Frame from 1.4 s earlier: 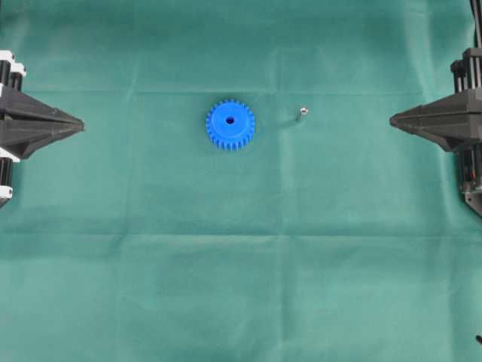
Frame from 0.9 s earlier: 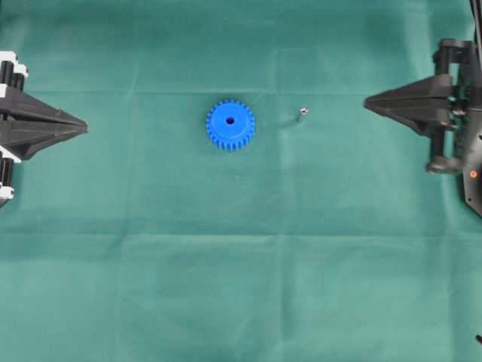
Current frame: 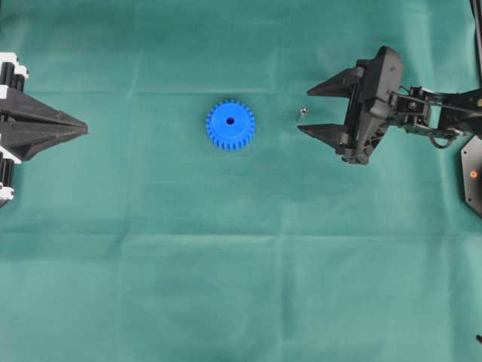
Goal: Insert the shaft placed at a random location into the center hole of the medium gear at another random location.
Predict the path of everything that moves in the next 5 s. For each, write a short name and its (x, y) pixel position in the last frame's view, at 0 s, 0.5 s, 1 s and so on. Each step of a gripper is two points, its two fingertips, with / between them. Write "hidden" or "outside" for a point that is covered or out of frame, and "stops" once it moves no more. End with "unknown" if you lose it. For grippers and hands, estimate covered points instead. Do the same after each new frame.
small metal shaft: (302, 115) (302, 113) (303, 111) (303, 109) (303, 104) (271, 105) (237, 107) (230, 110) (230, 114) (230, 118) (230, 119)
right gripper: (307, 93)/(297, 127) (305, 95)/(298, 121) (303, 98)/(298, 114) (301, 99)/(299, 108) (303, 94)/(300, 103) (269, 97)/(266, 106) (233, 99)/(231, 109) (226, 101)/(224, 111) (227, 108)/(224, 117) (226, 112)/(223, 121) (226, 106)/(221, 125)

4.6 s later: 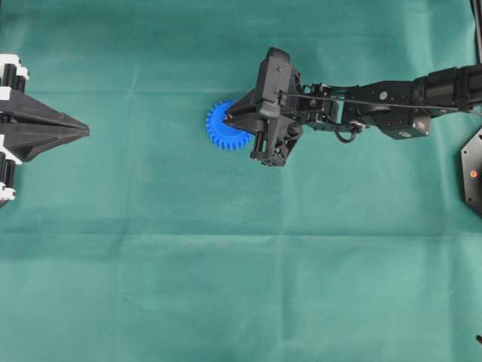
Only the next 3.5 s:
right gripper: (225, 113)/(223, 121) (226, 104)/(221, 126) (226, 95)/(218, 129) (242, 80)/(235, 117) (289, 84)/(283, 121) (341, 86)/(335, 125) (348, 87)/(342, 126) (348, 87)/(342, 126)

